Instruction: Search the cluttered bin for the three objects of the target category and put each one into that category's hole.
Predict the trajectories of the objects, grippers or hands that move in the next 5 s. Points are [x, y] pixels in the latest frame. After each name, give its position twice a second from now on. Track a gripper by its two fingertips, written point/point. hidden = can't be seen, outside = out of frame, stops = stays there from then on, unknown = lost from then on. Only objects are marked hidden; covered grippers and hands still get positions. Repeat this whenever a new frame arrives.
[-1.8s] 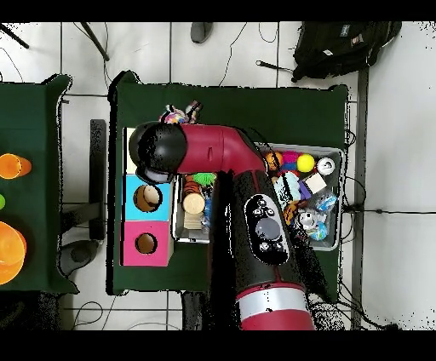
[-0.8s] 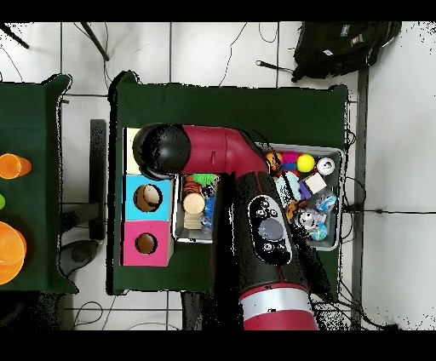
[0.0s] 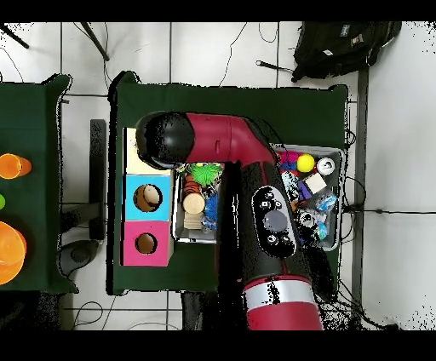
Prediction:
gripper: [175, 138]/[175, 138] [182, 123]/[197, 128] [197, 113]/[211, 119] [202, 114]/[217, 120] [203, 116]/[217, 122] [204, 115]/[219, 121] [212, 112]/[226, 118] [211, 117]/[225, 123] [209, 123]/[222, 128] [203, 127]/[216, 132] [201, 136]/[214, 141]

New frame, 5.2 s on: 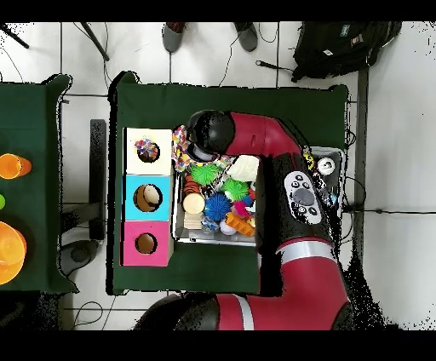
gripper: [201, 137]/[214, 142] [201, 143]/[213, 148] [203, 148]/[215, 152] [201, 151]/[213, 156] [199, 155]/[206, 157] [202, 155]/[202, 155] [202, 156]/[202, 156] [201, 156]/[201, 156] [200, 158]/[200, 158] [194, 147]/[207, 151] [194, 145]/[206, 150]

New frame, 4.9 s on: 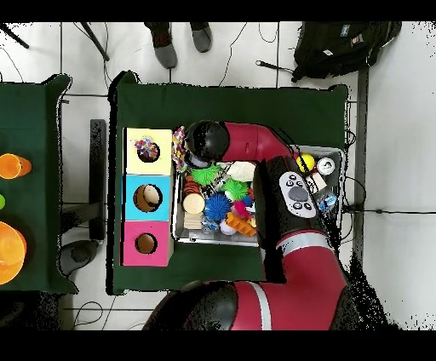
multicolored polka-dot cloth: [193, 151] [193, 151] [193, 151] [192, 151] [189, 150] [186, 148] [184, 147] [186, 143] [187, 139] stops
gripper: [194, 146]/[206, 150] [191, 150]/[203, 154] [196, 153]/[196, 153] [193, 152]/[193, 152] [189, 151]/[189, 151] [188, 152]/[188, 152] [186, 147]/[186, 147] [189, 132]/[189, 132] [192, 120]/[192, 120] stops

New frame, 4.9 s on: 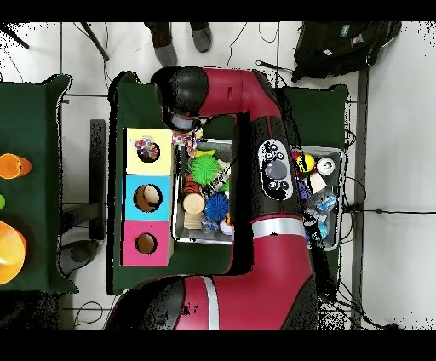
multicolored polka-dot cloth: [187, 136] [186, 134] [186, 131] [187, 133] [185, 140] [174, 147] [166, 152] [155, 152] [151, 150] [169, 155] [190, 158]
gripper: [190, 118]/[190, 118] [188, 118]/[188, 118] [186, 115]/[186, 115] [189, 118]/[189, 118] [189, 126]/[189, 126] [180, 132]/[180, 132] [162, 138]/[162, 138] [147, 147]/[147, 147] [148, 159]/[148, 159] [156, 160]/[156, 160] [178, 155]/[178, 155]

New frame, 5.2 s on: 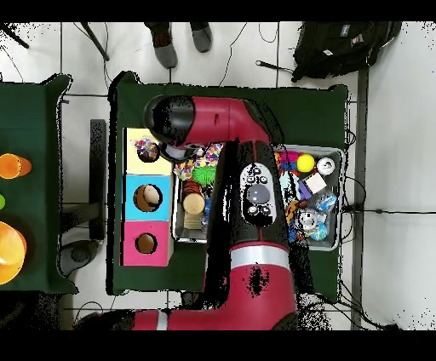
gripper: [193, 151]/[193, 151] [214, 141]/[214, 141] [211, 132]/[224, 136] [206, 129]/[219, 133] [202, 129]/[215, 133] [201, 131]/[214, 135] [198, 143]/[211, 147] [195, 156]/[208, 160] [194, 159]/[207, 163] [193, 158]/[206, 162] [193, 153]/[206, 157]

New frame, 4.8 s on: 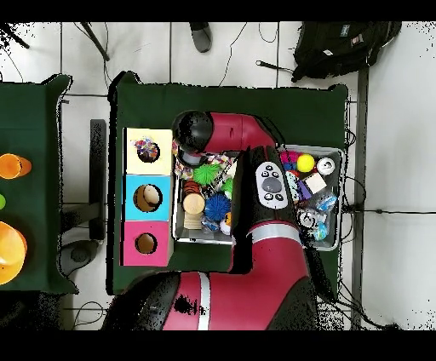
gripper: [193, 155]/[206, 159] [193, 153]/[206, 156] [192, 156]/[204, 159] [191, 155]/[203, 159] [194, 155]/[194, 155] [192, 159]/[192, 159] [192, 155]/[192, 155] [190, 152]/[202, 156] [189, 152]/[201, 155] [189, 152]/[202, 156] [191, 155]/[203, 159]

